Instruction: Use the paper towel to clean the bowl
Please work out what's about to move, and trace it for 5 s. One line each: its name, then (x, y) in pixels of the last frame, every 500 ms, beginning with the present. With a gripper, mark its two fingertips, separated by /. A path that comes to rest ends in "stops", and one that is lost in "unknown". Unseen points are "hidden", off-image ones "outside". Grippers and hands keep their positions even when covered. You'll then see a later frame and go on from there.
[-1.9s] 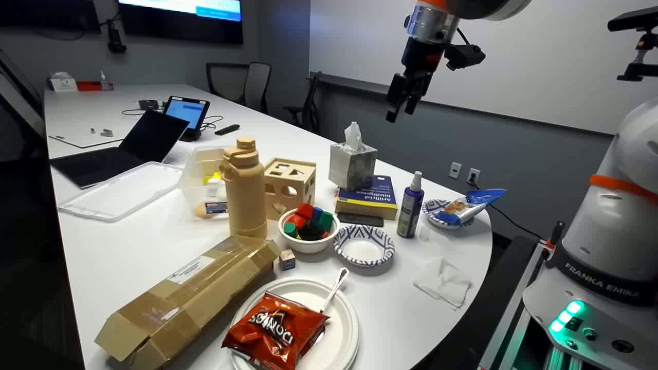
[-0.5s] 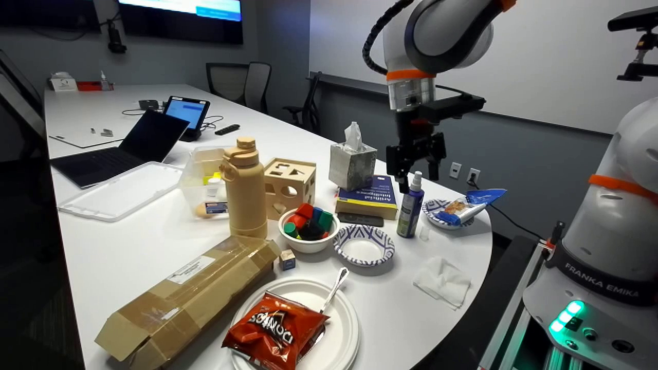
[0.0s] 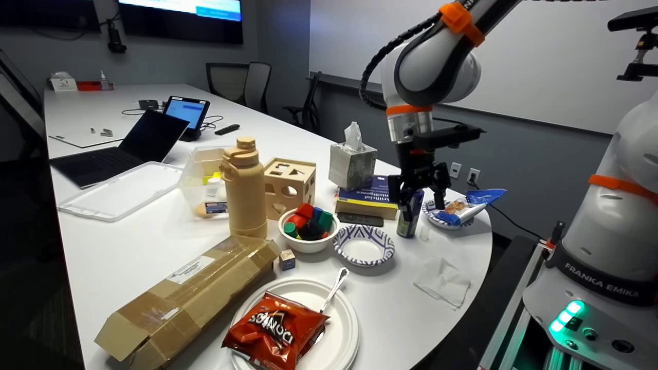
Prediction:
white paper towel: (442, 282) (442, 282) (442, 282) (442, 282) (443, 283) (442, 284) (438, 282) (426, 266) (393, 236) (377, 227) (374, 238)
gripper: (439, 209)/(411, 220) (437, 229)/(408, 240) (441, 241)/(414, 254) (443, 252)/(416, 265) (443, 262)/(422, 273) (435, 269)/(430, 272) (432, 269)/(430, 270) (414, 249)/(413, 250) (388, 216)/(388, 216) (372, 204)/(371, 204) (373, 221)/(372, 221)

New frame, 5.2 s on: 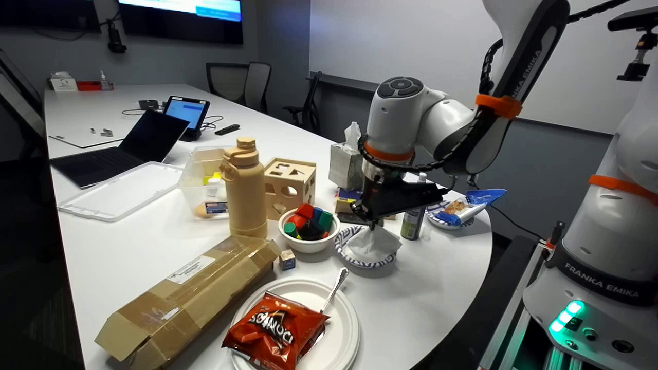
white paper towel: (373, 244) (372, 244) (371, 244) (370, 245) (369, 251) (364, 253) (362, 251) (367, 258) (375, 265) (376, 258) (374, 253)
blue patterned paper bowl: (366, 249) (367, 249) (367, 250) (368, 251) (367, 254) (363, 258) (362, 258) (368, 264) (376, 267) (377, 262) (377, 261)
gripper: (372, 227)/(371, 227) (368, 233)/(368, 233) (363, 224)/(362, 224) (373, 229)/(372, 229) (365, 244)/(364, 244) (358, 240)/(358, 241) (357, 239)/(357, 239) (357, 241)/(357, 241) (371, 260)/(371, 260) (372, 225)/(371, 225) (373, 231)/(372, 231)

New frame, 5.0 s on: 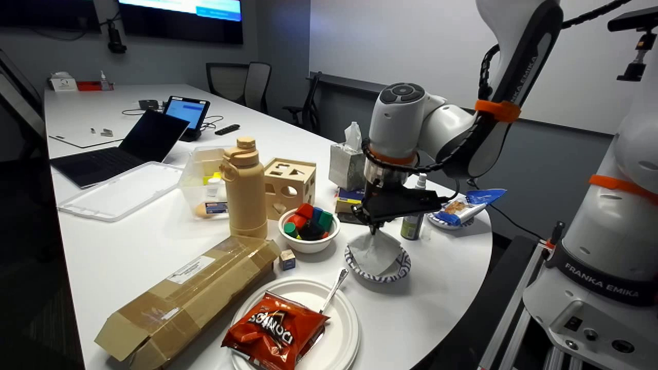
white paper towel: (374, 253) (374, 258) (370, 253) (379, 258) (377, 263) (378, 264) (382, 264) (386, 260) (387, 241) (388, 222) (401, 225)
gripper: (373, 231)/(372, 231) (371, 245)/(370, 245) (368, 234)/(368, 234) (378, 238)/(377, 238) (371, 255)/(370, 255) (369, 233)/(368, 233) (383, 230)/(383, 230) (375, 252)/(375, 252) (361, 237)/(360, 237) (379, 203)/(379, 203) (416, 190)/(415, 190)

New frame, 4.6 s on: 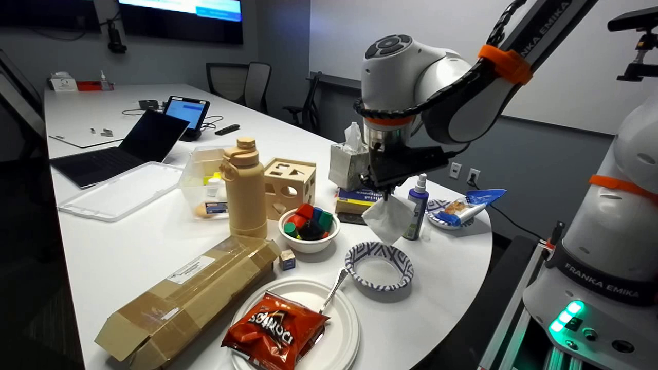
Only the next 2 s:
white paper towel: (389, 218) (404, 227) (419, 237) (433, 246) (431, 247)
gripper: (387, 197)/(386, 197) (419, 193)/(418, 194) (430, 214)/(429, 215) (433, 221)/(426, 225) (431, 210)/(405, 224)

